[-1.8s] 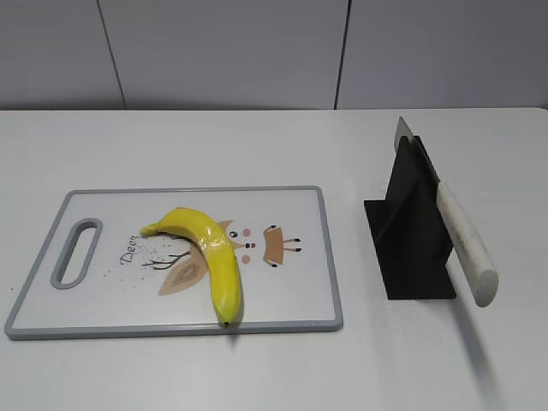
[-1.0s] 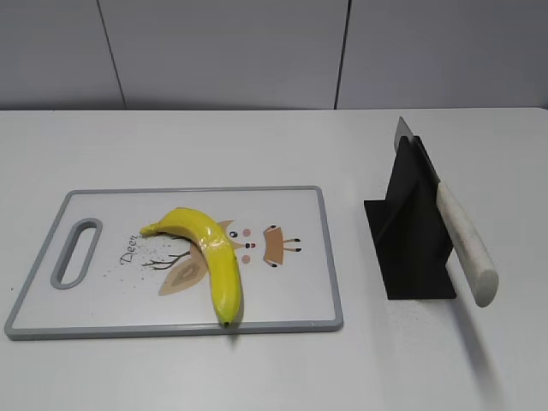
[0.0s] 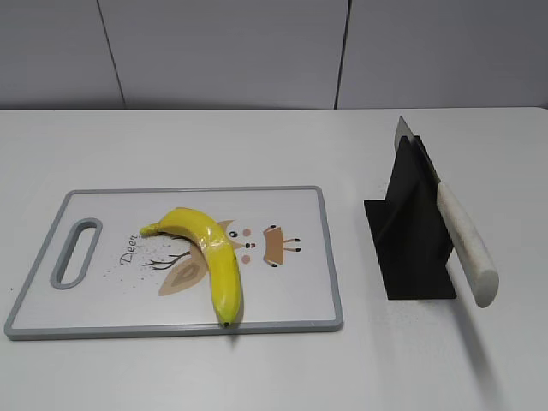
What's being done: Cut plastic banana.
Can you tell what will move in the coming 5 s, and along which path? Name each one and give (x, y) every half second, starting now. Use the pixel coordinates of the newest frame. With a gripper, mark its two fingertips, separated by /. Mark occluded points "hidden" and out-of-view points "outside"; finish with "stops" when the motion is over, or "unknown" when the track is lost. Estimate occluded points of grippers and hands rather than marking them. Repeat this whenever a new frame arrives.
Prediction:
white-handled knife: (447, 210) (447, 210) (447, 210) (447, 209) (446, 209) (453, 196) (473, 163) (484, 125) (418, 69) (346, 43) (232, 124)
robot's left gripper: outside outside outside outside outside outside outside outside outside outside (64, 53)/(80, 117)
robot's right gripper: outside outside (471, 204)/(539, 192) (441, 257)/(504, 248) (450, 276)/(471, 273) (448, 261)/(469, 259) (477, 196)/(500, 195) (486, 154)/(510, 155) (439, 95)/(460, 93) (370, 70)/(382, 57) (299, 126)/(299, 114)

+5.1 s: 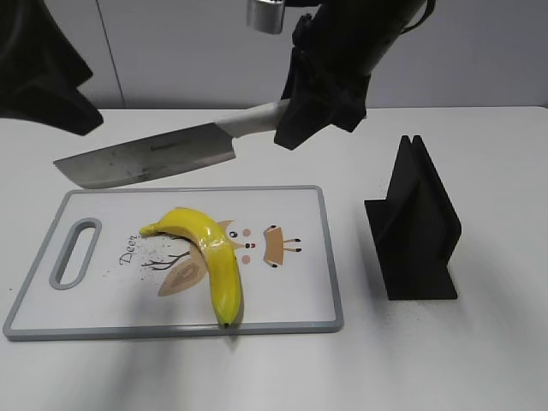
white-handled knife: (204, 142) (189, 146) (206, 155) (228, 186) (239, 227) (234, 176) (233, 139) (247, 147) (272, 122) (311, 80) (382, 90)
robot's left gripper: (86, 75)/(93, 134) (104, 139)/(101, 185) (119, 167)/(119, 167) (148, 194)/(148, 194) (176, 252)/(176, 252) (174, 234)/(174, 234) (145, 149)/(145, 149) (151, 121)/(154, 172) (113, 88)/(139, 137) outside outside
robot's right gripper: (282, 140)/(282, 128) (266, 145)/(265, 133) (289, 152)/(288, 141) (306, 192)/(304, 182) (312, 244)/(310, 233) (311, 226)/(310, 215) (309, 154)/(309, 141) (307, 153)/(307, 142) (308, 136)/(312, 126) (316, 95)/(329, 91) (392, 93)/(410, 92)

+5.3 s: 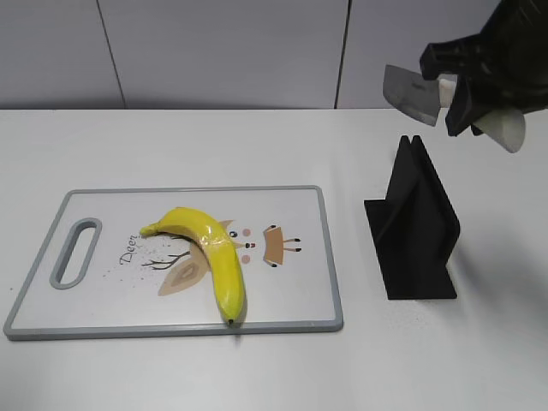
white-handled knife: (452, 106) (446, 134) (450, 148) (454, 163) (444, 196) stops
robot's right gripper: (445, 126)/(464, 127) (442, 158)/(461, 160) (444, 141)/(463, 143) (452, 184)/(472, 186) (442, 208)/(475, 212) (449, 198)/(515, 194) outside outside outside outside outside

